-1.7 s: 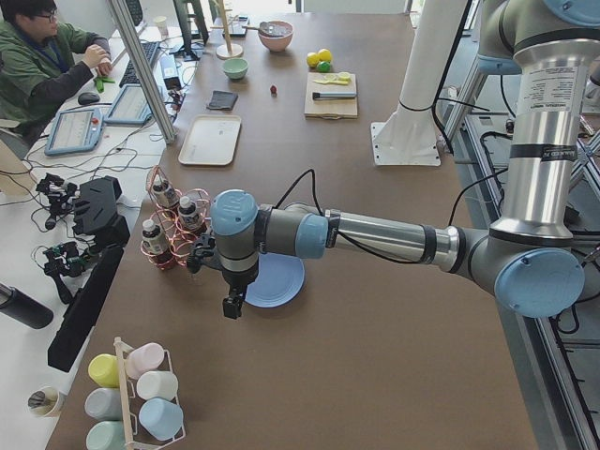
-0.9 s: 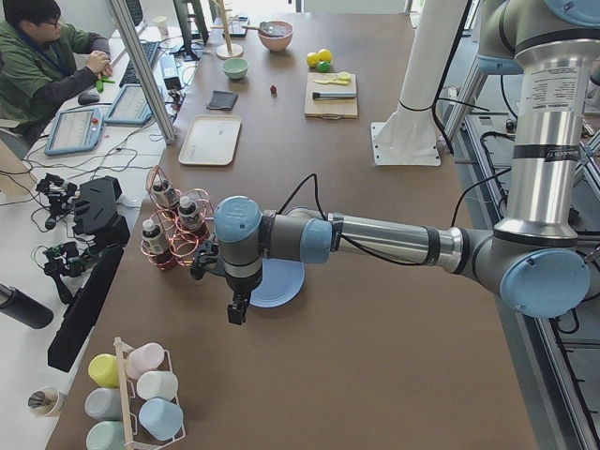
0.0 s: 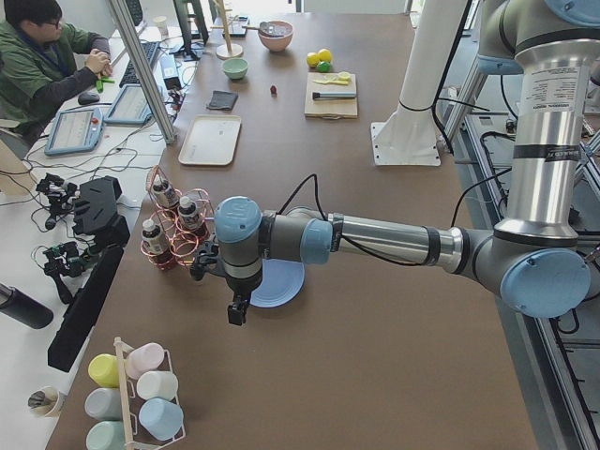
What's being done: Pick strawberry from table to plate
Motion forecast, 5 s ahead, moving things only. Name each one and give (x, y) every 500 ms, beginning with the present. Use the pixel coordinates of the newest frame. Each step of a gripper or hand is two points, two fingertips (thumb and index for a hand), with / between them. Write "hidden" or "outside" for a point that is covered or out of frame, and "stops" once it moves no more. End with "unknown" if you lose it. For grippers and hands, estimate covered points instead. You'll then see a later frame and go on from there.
robot's left gripper: (241, 320)/(254, 288) (241, 320)/(253, 288) (241, 320)/(253, 288) (241, 320)/(253, 287) (240, 319)/(252, 287) (240, 319)/(253, 287) (235, 313)/(249, 282) (227, 312)/(243, 281) (218, 323)/(235, 292) (225, 329)/(238, 296) (239, 320)/(248, 289)
robot's right gripper: (292, 8)/(293, 1) (292, 8)/(293, 2) (292, 8)/(293, 1) (292, 8)/(293, 2) (292, 8)/(292, 1) (292, 9)/(293, 2) (291, 8)/(292, 2) (290, 7)/(290, 1) (284, 10)/(285, 3) (278, 17)/(280, 11) (276, 22)/(278, 16)

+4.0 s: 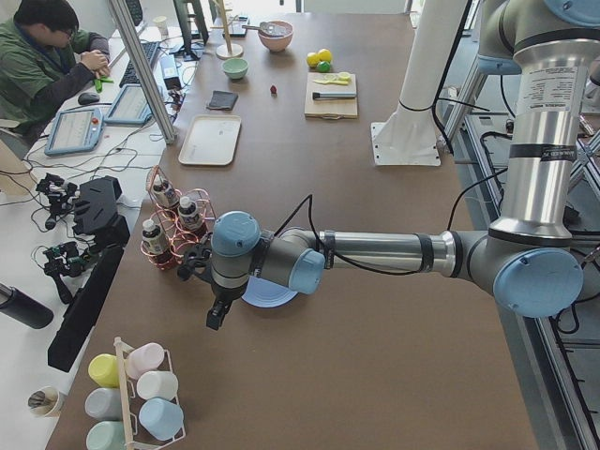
blue plate: (269, 275) (269, 275) (269, 275) (269, 275) (269, 275) (269, 275) (269, 275) (270, 274) (275, 269) (277, 248) (273, 205)
hand on the left: (103, 56)/(108, 62) (103, 56)/(108, 62) (103, 56)/(108, 62) (103, 56)/(108, 62) (103, 56)/(108, 62) (102, 58)/(107, 63) (101, 62)/(107, 66) (99, 66)/(105, 69) (94, 72)/(100, 74) stops
robot's left gripper: (218, 323)/(235, 292) (225, 329)/(238, 296) (239, 320)/(248, 289) (248, 314)/(257, 285) (253, 313)/(263, 285) (258, 314)/(267, 287) (260, 317)/(269, 290) (263, 318)/(270, 296) (271, 308)/(272, 304) (266, 283)/(266, 281) (255, 243)/(255, 242)
robot's right gripper: (284, 10)/(285, 3) (278, 17)/(280, 11) (276, 22)/(278, 16) (272, 28)/(275, 22) (273, 38)/(276, 31) stops

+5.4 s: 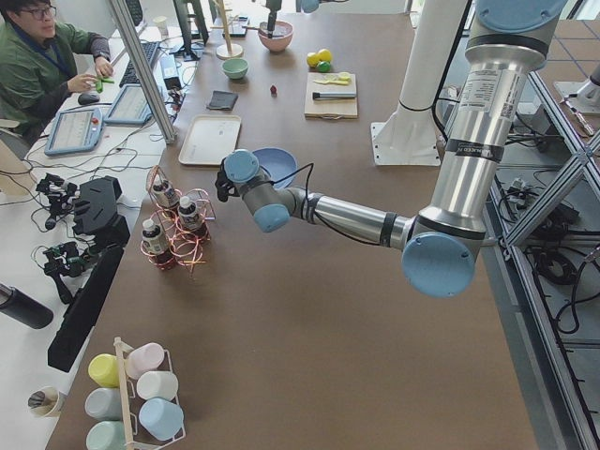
blue plate: (270, 169) (281, 152) (292, 135) (301, 122) (300, 131) (297, 135) (295, 137) stops
robot's left gripper: (263, 201)/(263, 200) (278, 165)/(278, 164) (293, 149)/(293, 148) (306, 142)/(306, 141) (304, 150)/(304, 149) (301, 154)/(301, 153) (296, 157)/(296, 154) (295, 163)/(294, 145) (294, 163)/(293, 144) (291, 163)/(290, 143) (280, 162)/(280, 142)
robot's right gripper: (272, 43)/(274, 35) (271, 56)/(272, 47) (273, 69)/(275, 60) (275, 77)/(277, 68) (276, 84)/(278, 75) (277, 86)/(279, 78) (273, 91)/(275, 81) (273, 93)/(275, 84) (271, 97)/(273, 88) (272, 95)/(272, 91) (266, 90)/(266, 87)

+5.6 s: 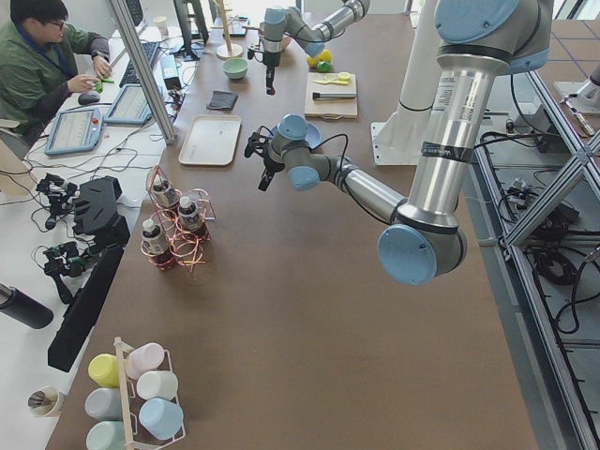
hand on the left: (94, 78)/(100, 80) (94, 78)/(100, 80) (94, 78)/(100, 81) (69, 60)/(72, 59) (35, 35)/(33, 30) outside outside outside outside outside outside
hand on the right: (97, 70)/(104, 78) (97, 70)/(104, 78) (97, 70)/(104, 78) (75, 53)/(78, 57) (44, 29)/(41, 27) outside outside outside outside outside outside
robot's left gripper: (261, 189)/(270, 170) (252, 227)/(263, 207) (254, 271)/(265, 245) (251, 293)/(263, 266) (250, 298)/(262, 270) (251, 300)/(262, 272) (251, 300)/(262, 272) (247, 308)/(259, 280) (232, 308)/(248, 280) stops
robot's right gripper: (269, 97)/(270, 94) (282, 117)/(282, 113) (292, 132)/(292, 128) (292, 141)/(291, 137) (295, 145)/(295, 141) (294, 144)/(293, 134) (289, 116)/(289, 105) (280, 70)/(280, 60) (287, 33)/(285, 24) (297, 10)/(296, 2) (300, 5)/outside

